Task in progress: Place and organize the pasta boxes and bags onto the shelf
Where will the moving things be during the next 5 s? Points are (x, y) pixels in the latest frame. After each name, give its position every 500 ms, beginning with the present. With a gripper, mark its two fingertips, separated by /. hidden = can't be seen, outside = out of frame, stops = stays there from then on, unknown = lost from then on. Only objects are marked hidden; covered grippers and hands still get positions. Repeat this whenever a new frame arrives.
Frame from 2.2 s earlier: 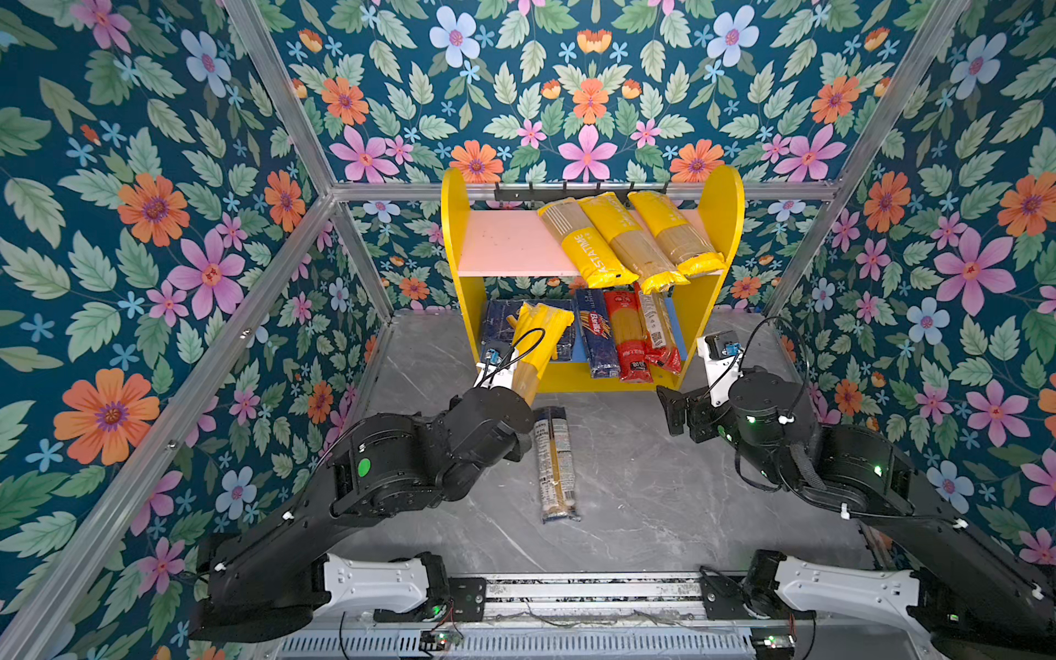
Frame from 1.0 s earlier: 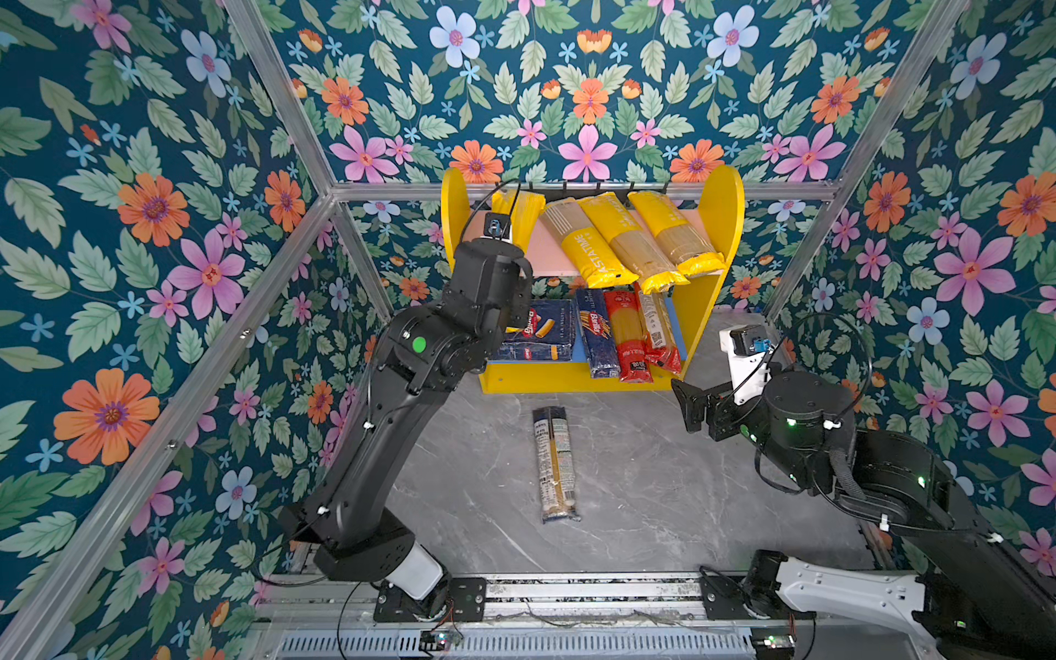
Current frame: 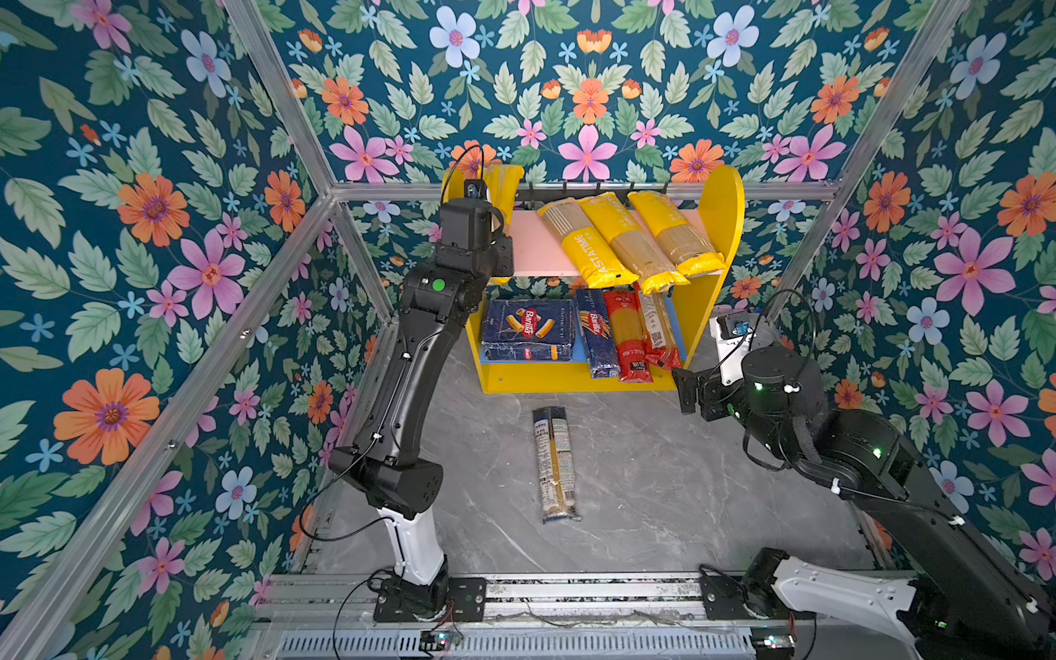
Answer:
yellow spaghetti bag with barcode: (495, 215) (493, 231) (493, 239) stops
robot's left gripper: (483, 240)/(499, 240) (478, 244)/(500, 244) (470, 235)/(506, 232) (478, 274)/(512, 272) (454, 360)/(488, 356) (443, 385)/(486, 382) (444, 425)/(492, 422) (441, 443)/(486, 434) (449, 456)/(490, 442) (443, 465)/(483, 447) (443, 470)/(483, 452)
robot's right gripper: (673, 370)/(728, 355) (671, 371)/(724, 355) (674, 373)/(727, 358) (659, 386)/(708, 373) (618, 424)/(664, 408) (575, 407)/(622, 388) (565, 491)/(608, 472) (543, 508)/(585, 490) (547, 510)/(589, 492) (552, 514)/(592, 497) (544, 511)/(583, 494)

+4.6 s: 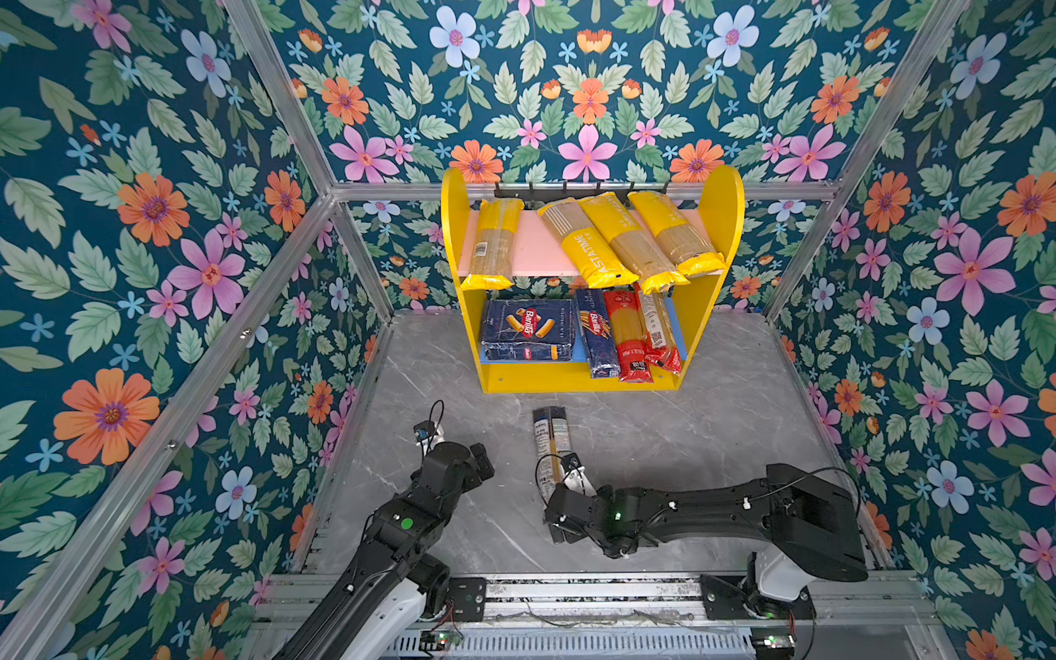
clear and navy spaghetti bag: (554, 464) (554, 464) (554, 464) (562, 459) (563, 457) (565, 462) (571, 461) (586, 436) (607, 382) (577, 310) (564, 250)
robot's left gripper: (442, 466)/(483, 448) (445, 472)/(485, 456) (449, 476)/(490, 460) (451, 472)/(492, 458) (454, 470)/(494, 456) (450, 462)/(491, 447) (446, 460)/(488, 445) (454, 445)/(497, 433) (456, 421)/(501, 410) (457, 407)/(503, 396) (450, 402)/(498, 392)
robot's right gripper: (552, 516)/(592, 499) (543, 511)/(582, 494) (540, 507)/(579, 491) (559, 500)/(597, 485) (556, 491)/(586, 478) (565, 488)/(578, 483) (577, 494)/(590, 488) (594, 472)/(608, 465) (626, 426)/(642, 417) (595, 349)/(613, 338) (567, 272)/(586, 264)

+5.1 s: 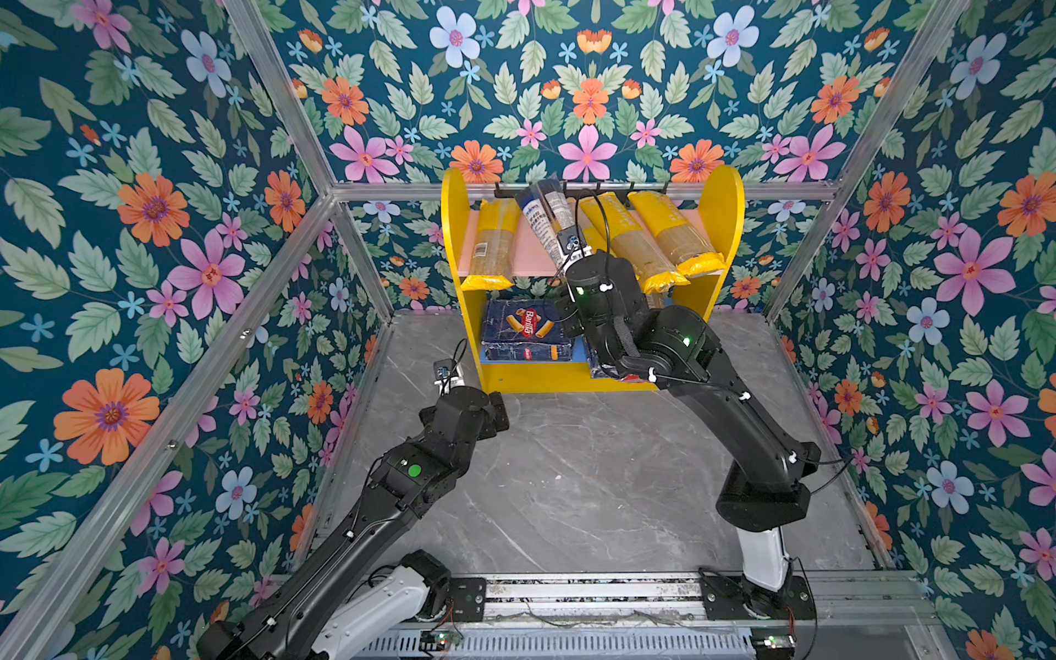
clear and navy spaghetti bag: (561, 238) (553, 262) (549, 261) (554, 279) (558, 289) (561, 289) (564, 287) (563, 293) stops
robot's left gripper: (449, 405)/(497, 395) (456, 407)/(502, 399) (484, 354)/(530, 350) (493, 319)/(540, 317) (516, 311)/(558, 304) (540, 313)/(573, 306) (558, 301)/(564, 299) (555, 304)/(584, 298) (547, 313)/(577, 305) (573, 296)/(579, 291) (575, 289)/(580, 285)
robot's right gripper: (569, 283)/(588, 275) (562, 301)/(579, 295) (557, 301)/(574, 296) (562, 315)/(579, 310) (574, 335)/(591, 329) (570, 334)/(586, 328) (570, 329)/(587, 322) (573, 335)/(590, 328) (570, 341)/(586, 333) (575, 338)/(591, 330) (574, 339)/(596, 330)

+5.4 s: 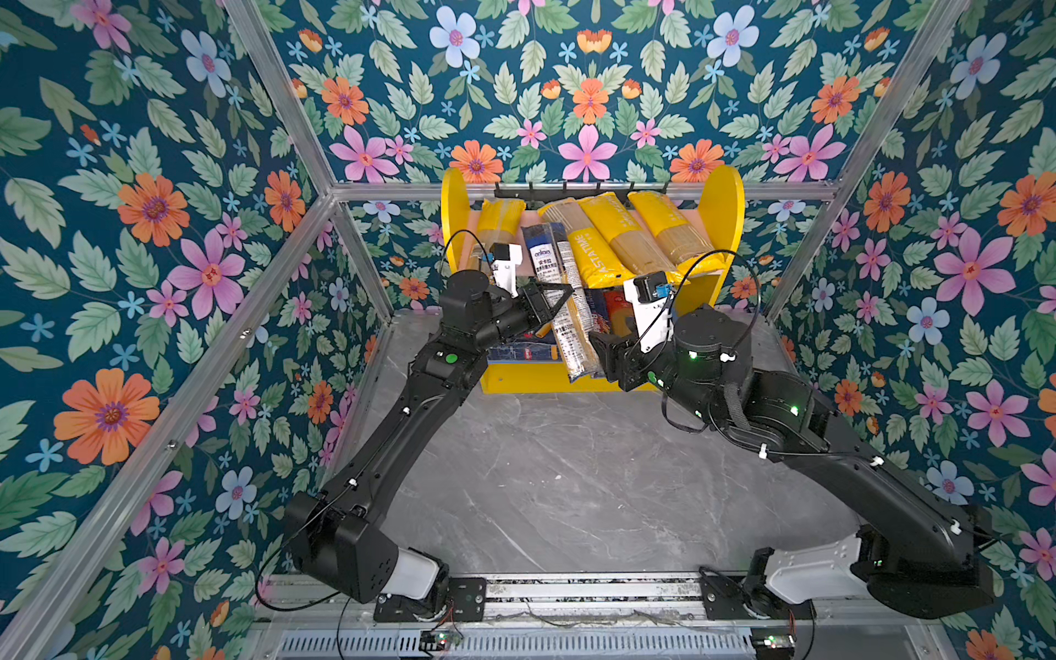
clear and navy spaghetti bag: (563, 302) (558, 284) (549, 271) (546, 268) (542, 269) (549, 254) (559, 266) (555, 268) (549, 274) (543, 269) (544, 254)
robot's left gripper: (565, 289)/(571, 285) (558, 270)/(563, 266) (553, 262)/(556, 257) (550, 260)/(553, 255) (542, 262)/(555, 245) (537, 270)/(552, 252) (532, 286)/(546, 270) (479, 314)/(511, 308) (441, 329)/(484, 318) (441, 331)/(486, 321) (450, 333)/(493, 324)
robot's right gripper: (591, 335)/(625, 320) (572, 363)/(619, 340) (550, 347)/(595, 327) (561, 337)/(579, 330) (557, 333)/(576, 324) (564, 306)/(585, 299) (572, 307)/(592, 301) (567, 315)/(589, 308) (561, 323)/(583, 315) (550, 317)/(572, 310) (555, 297)/(576, 293)

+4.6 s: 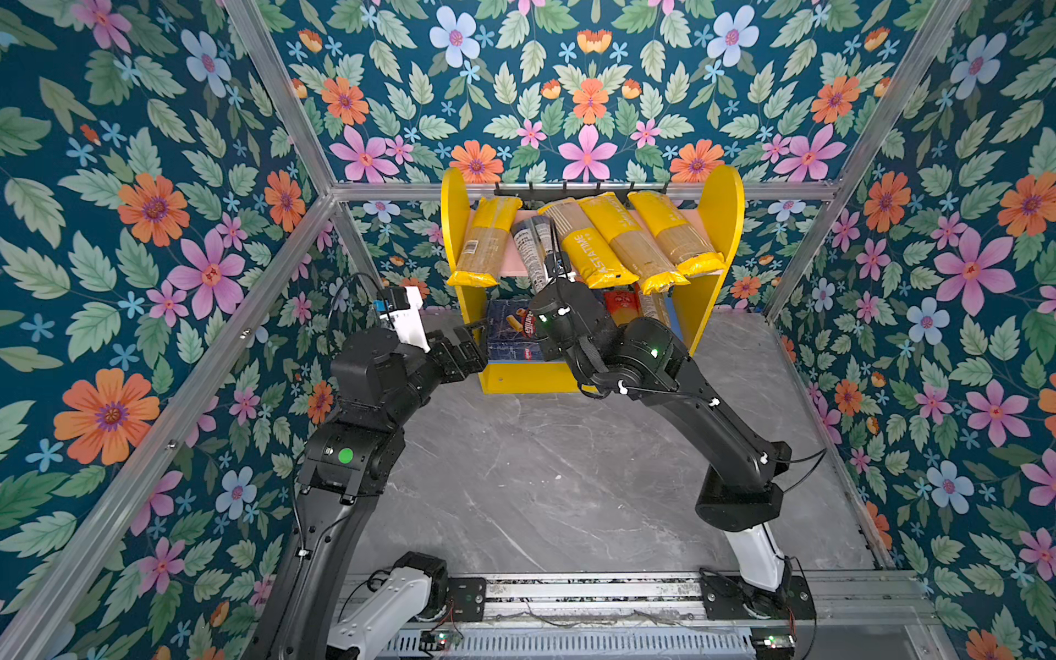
clear and navy spaghetti bag: (541, 267) (544, 251) (540, 251) (536, 253) (536, 256) (535, 255) (531, 250) stops
robot's left gripper: (444, 332)/(488, 323) (450, 333)/(493, 325) (452, 338)/(494, 329) (450, 339)/(492, 330) (449, 339)/(491, 330) (452, 341)/(493, 331) stops
robot's right gripper: (549, 314)/(570, 307) (553, 296)/(574, 292) (519, 298)/(562, 288) (510, 299)/(557, 285) (537, 310)/(573, 298) (537, 311)/(558, 304) (533, 290)/(555, 284) (569, 300)/(607, 286) (604, 289)/(643, 280) (589, 286)/(625, 280) (569, 301)/(601, 296)

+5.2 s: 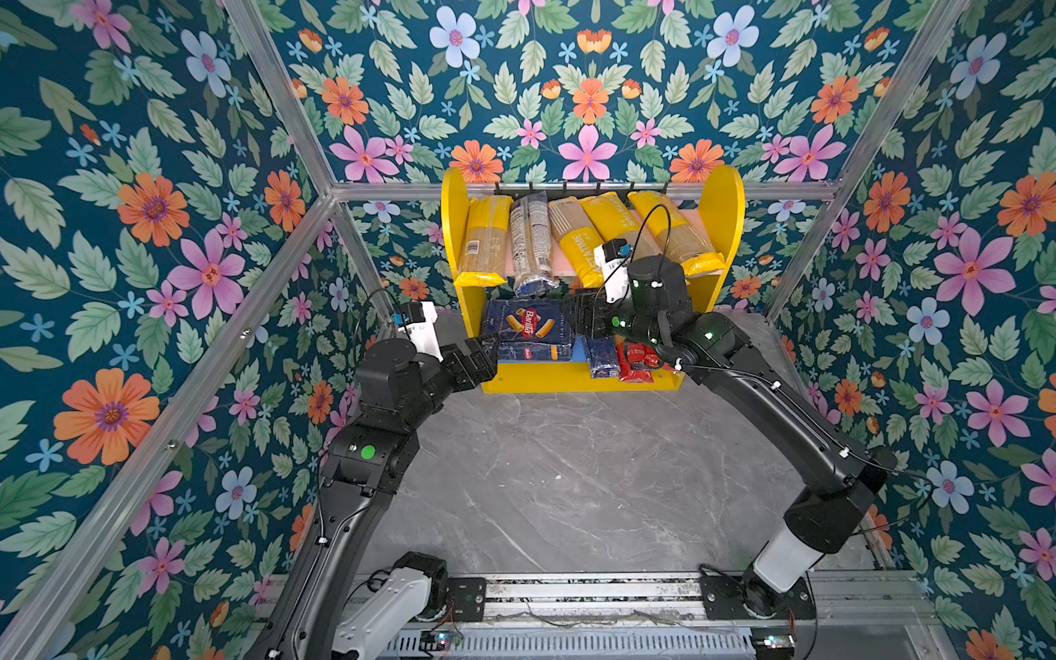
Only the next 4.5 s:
robot's left gripper: (457, 345)/(497, 335) (457, 346)/(497, 335) (460, 346)/(500, 335) (462, 344)/(501, 333) (460, 344)/(499, 334) (447, 367)/(491, 358) (433, 395)/(477, 384) (423, 423)/(465, 410) (423, 400)/(465, 393) (398, 403)/(440, 392)
robot's right gripper: (562, 303)/(593, 298) (587, 286)/(627, 275) (591, 280)/(633, 269) (577, 288)/(616, 279) (585, 294)/(626, 282) (646, 341)/(694, 328) (684, 420)/(732, 420) (716, 431)/(760, 448) (714, 419)/(757, 431) (719, 406)/(759, 419)

